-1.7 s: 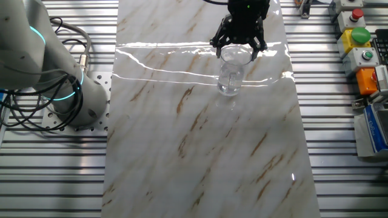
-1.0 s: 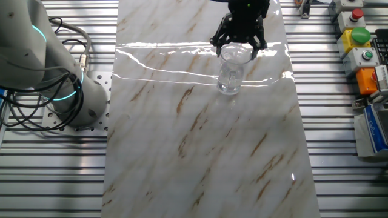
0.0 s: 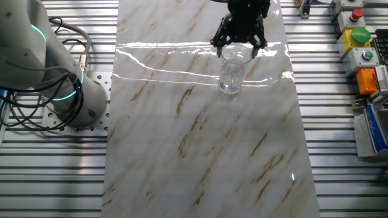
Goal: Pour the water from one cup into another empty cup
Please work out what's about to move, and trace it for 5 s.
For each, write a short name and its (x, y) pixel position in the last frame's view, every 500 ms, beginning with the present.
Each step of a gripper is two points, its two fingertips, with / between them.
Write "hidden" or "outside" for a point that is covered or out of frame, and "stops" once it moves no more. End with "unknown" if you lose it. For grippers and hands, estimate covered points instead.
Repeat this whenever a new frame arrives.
gripper: (221, 56)/(252, 58) (221, 56)/(252, 58) (219, 54)/(250, 56) (216, 52)/(247, 54) (217, 51)/(248, 53) (220, 50)/(250, 51) (221, 49)/(251, 50) stops

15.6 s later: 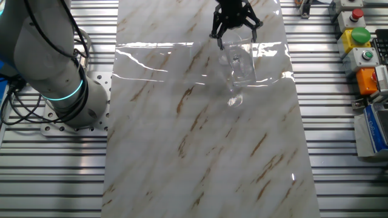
clear cup with handle: (241, 62) (240, 61) (239, 61) (241, 58) (246, 58) (251, 61) (251, 65) (248, 71) (245, 75) (242, 76) (240, 77)
gripper: (224, 48)/(254, 42) (223, 49)/(254, 43) (223, 50)/(254, 44) (226, 50)/(256, 44) (233, 51)/(263, 44) (237, 55)/(268, 49) (238, 61)/(269, 57) (235, 65)/(266, 62) (231, 69)/(262, 67) (229, 69)/(260, 67) (227, 69)/(258, 67)

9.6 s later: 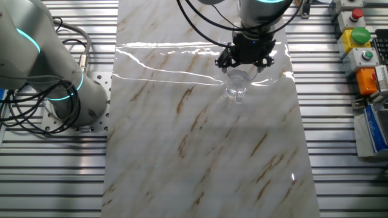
gripper: (226, 71)/(259, 70) (225, 69)/(258, 69) (224, 65)/(258, 66) (239, 62)/(273, 63) (267, 59)/(293, 60) (273, 59)/(288, 61) (282, 60)/(282, 60) (280, 61)/(280, 61) (280, 76)/(280, 76) (287, 96)/(287, 96) (290, 112)/(290, 112)

